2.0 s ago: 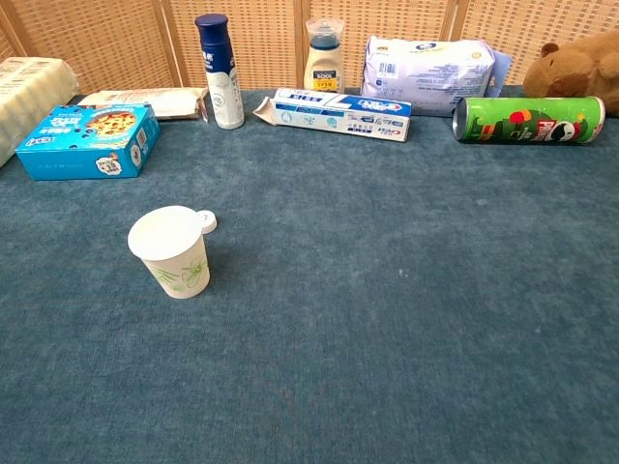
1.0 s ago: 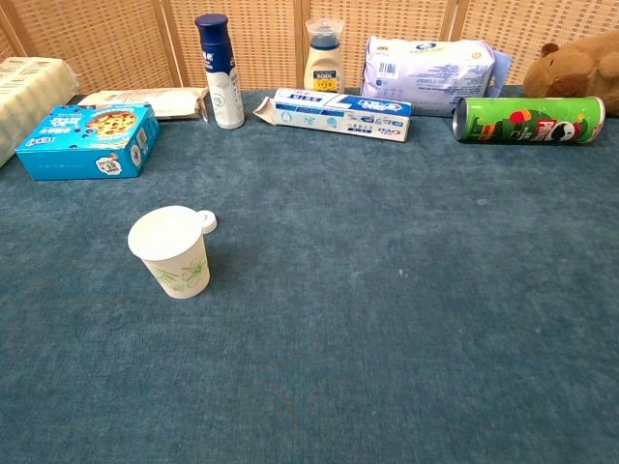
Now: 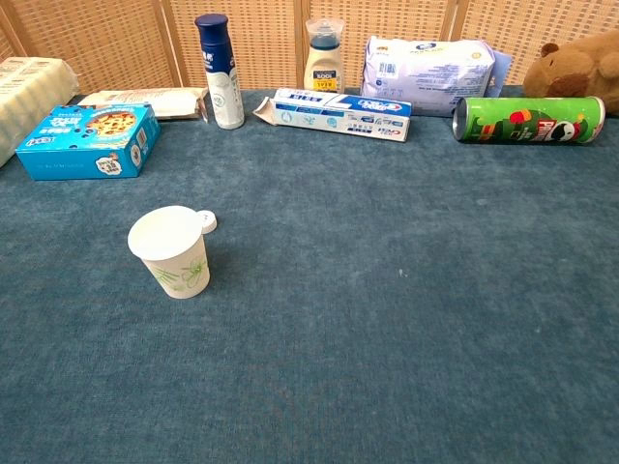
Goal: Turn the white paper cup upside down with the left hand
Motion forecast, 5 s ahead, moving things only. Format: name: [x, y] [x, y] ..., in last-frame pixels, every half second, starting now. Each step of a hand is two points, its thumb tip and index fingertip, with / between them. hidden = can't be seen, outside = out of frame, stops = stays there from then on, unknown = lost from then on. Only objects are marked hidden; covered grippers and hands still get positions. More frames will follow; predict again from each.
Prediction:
white paper cup: [172, 252] [172, 252] [172, 252] [172, 252] [172, 252] [171, 253] [174, 252] [199, 232] [221, 214] [211, 232] [176, 273]
left robot hand: outside outside [0, 208]/[23, 119] [101, 251]/[151, 163] [157, 271]/[209, 193] [164, 274]/[207, 213] [173, 266]/[199, 217] [199, 235]/[203, 191] [217, 207]/[226, 171] [210, 222]/[236, 172] [189, 253]/[233, 185]

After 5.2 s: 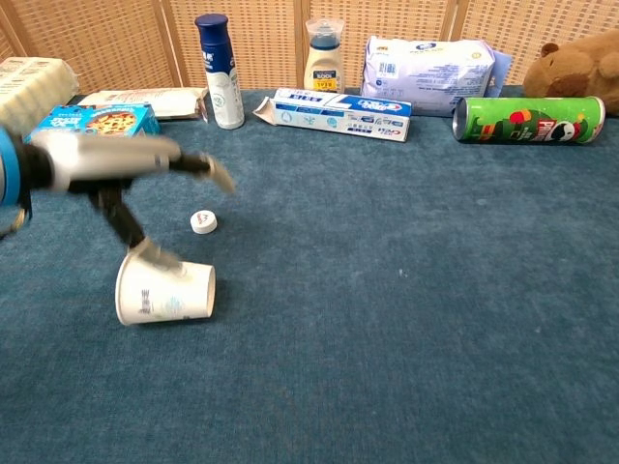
white paper cup: [162, 289] [161, 299] [165, 285] [163, 276] [159, 275] [157, 262] [156, 203] [176, 152] [200, 156] [222, 169] [228, 180]
left robot hand: [181, 265]/[232, 189] [161, 324]/[226, 241] [184, 310]/[220, 255] [195, 300]/[219, 260] [191, 295]/[211, 257] [188, 279]/[208, 242] [187, 201]/[201, 171] [192, 130]/[203, 112] [211, 132]/[214, 112] [234, 147]/[233, 124] [243, 164]/[251, 141]

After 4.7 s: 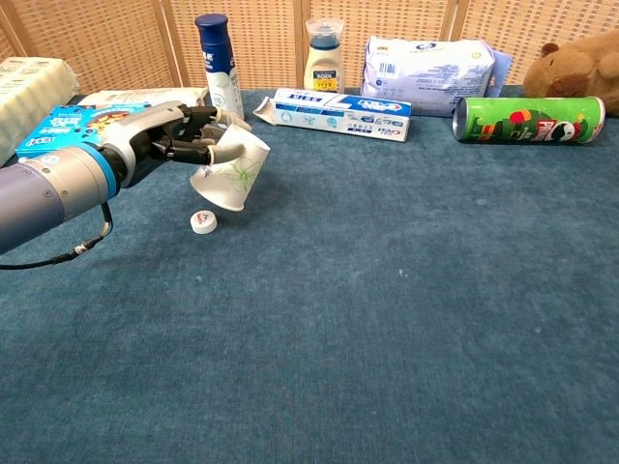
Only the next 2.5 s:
white paper cup: [230, 169] [226, 188] [217, 192] [201, 203] stops
left robot hand: [244, 149]/[250, 130] [243, 174]/[252, 148] [196, 179]/[209, 142] [149, 165]/[166, 125] [28, 148]/[52, 104] outside

